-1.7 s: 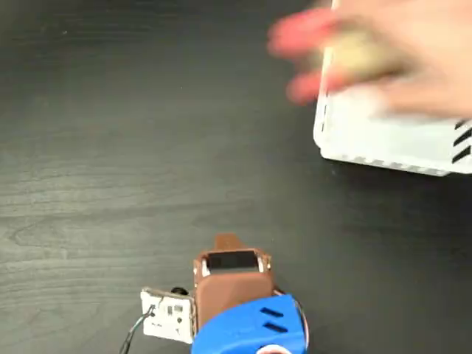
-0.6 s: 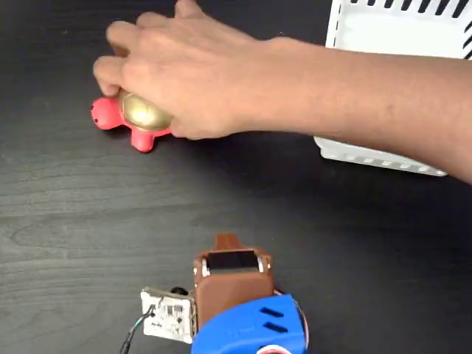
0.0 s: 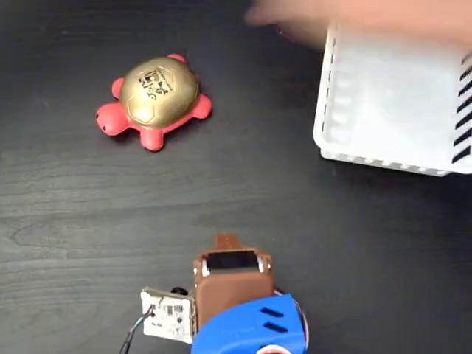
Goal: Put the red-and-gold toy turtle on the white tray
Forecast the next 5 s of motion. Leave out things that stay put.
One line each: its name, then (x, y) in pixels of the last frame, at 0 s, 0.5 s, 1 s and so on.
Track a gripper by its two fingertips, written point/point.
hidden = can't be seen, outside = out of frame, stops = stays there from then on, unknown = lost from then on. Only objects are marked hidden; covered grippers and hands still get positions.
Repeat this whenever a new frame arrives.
white slotted tray: (402, 80) (395, 80) (389, 80) (384, 80) stops
brown robot gripper: (226, 235)/(226, 240) (226, 235)/(226, 240) (226, 235)/(226, 240) (226, 235)/(226, 240) (226, 235)/(226, 240) (226, 235)/(226, 240) (226, 235)/(226, 240) (225, 235)/(226, 240) (215, 225)/(216, 231) (186, 168)/(189, 176) (168, 105)/(175, 124)

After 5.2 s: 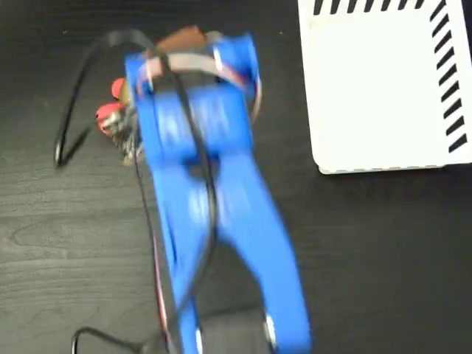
red-and-gold toy turtle: (155, 100) (155, 100) (155, 100) (155, 101) (156, 102) (171, 96) (247, 65) (323, 34) (381, 55) (387, 49) (380, 68)
white slotted tray: (384, 80) (384, 80) (384, 80) (384, 80) (384, 80) (384, 80) (384, 80) (384, 80) (384, 80) (384, 80) (393, 75)
brown robot gripper: (164, 83)/(173, 108) (153, 69)/(174, 120) (144, 63)/(167, 125) (148, 65)/(171, 124) (150, 74)/(169, 123) (167, 69)/(183, 117) (249, 39)/(256, 88) (332, 9)/(328, 59) (391, 28)/(381, 80) (397, 21)/(386, 76) (401, 12)/(388, 77)

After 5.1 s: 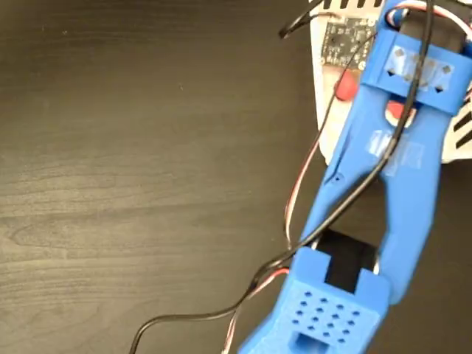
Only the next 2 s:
brown robot gripper: (401, 10)/(388, 77) (319, 9)/(315, 42) (186, 126)/(189, 137) (210, 216)/(211, 221) (214, 232)/(215, 237)

